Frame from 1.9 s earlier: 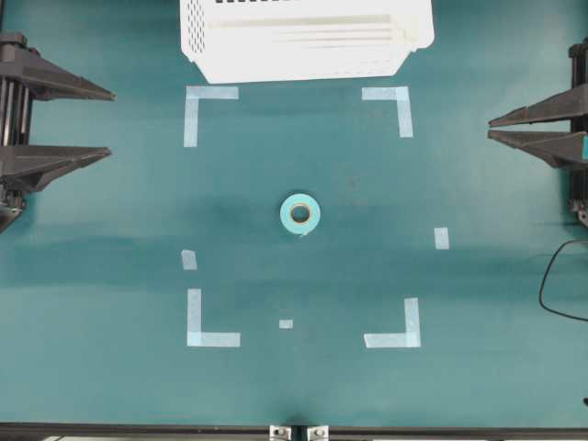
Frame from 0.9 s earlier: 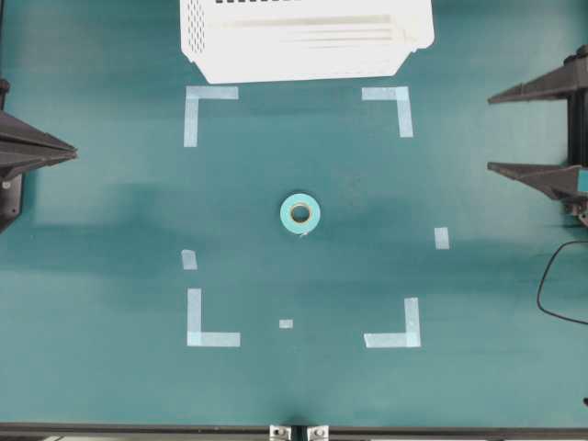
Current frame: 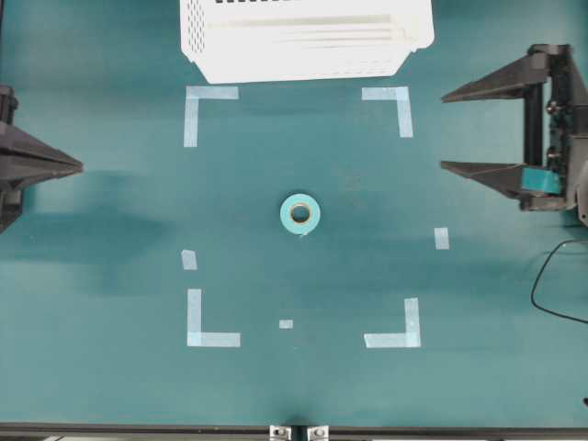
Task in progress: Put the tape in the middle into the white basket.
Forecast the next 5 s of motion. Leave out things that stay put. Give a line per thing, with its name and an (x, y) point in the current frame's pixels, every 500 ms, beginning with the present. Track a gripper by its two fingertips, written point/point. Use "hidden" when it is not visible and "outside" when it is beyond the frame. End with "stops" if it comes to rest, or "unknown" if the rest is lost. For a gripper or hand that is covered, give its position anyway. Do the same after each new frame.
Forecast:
right gripper: (442, 99)/(440, 164) (388, 110)/(387, 171) (348, 120)/(346, 177) (332, 133)/(330, 187) (321, 147)/(319, 198) (312, 163)/(310, 212) (307, 174)/(303, 222) (304, 184)/(301, 231) (301, 190)/(299, 235) (297, 191)/(297, 236) (294, 192)/(294, 236)

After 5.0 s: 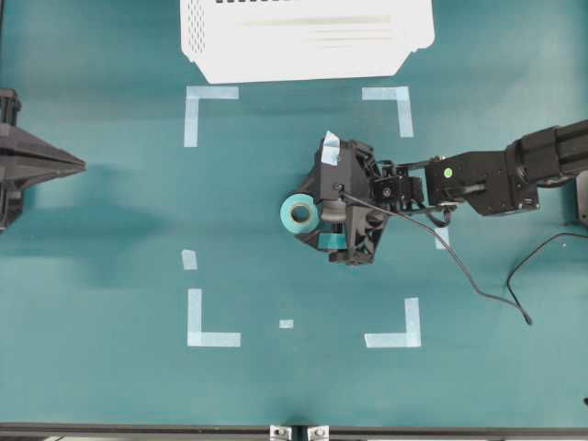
teal tape roll: (300, 213) (300, 213) (300, 213) (301, 209) (301, 199) (301, 188) (304, 159) (307, 115) (318, 56) hidden hidden
right gripper: (294, 192)/(294, 236) (291, 192)/(290, 236) (290, 193)/(288, 234) (289, 189)/(287, 229) (289, 177)/(287, 220) (289, 165)/(287, 211) (293, 135)/(288, 182) (299, 91)/(290, 137) (312, 32)/(299, 76) (329, 13)/(313, 34) (342, 0)/(325, 0)

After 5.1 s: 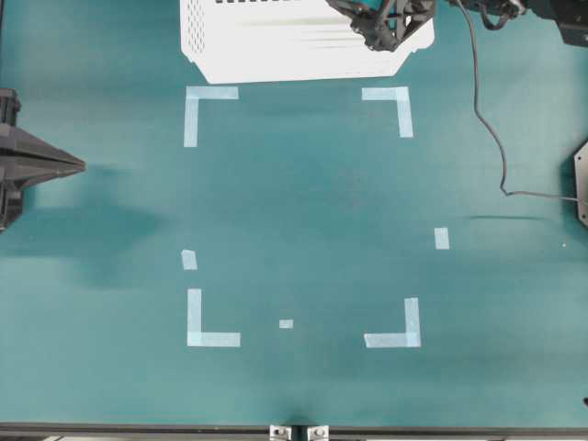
right gripper: (342, 0)/(325, 0) (345, 0)/(323, 3) (347, 1)/(325, 4) (326, 68)/(315, 116) (331, 97)/(326, 155) (381, 99)/(375, 159) (436, 103)/(431, 164) (489, 112)/(486, 172) (499, 129)/(498, 185) (502, 137)/(501, 190) (502, 140)/(502, 194)

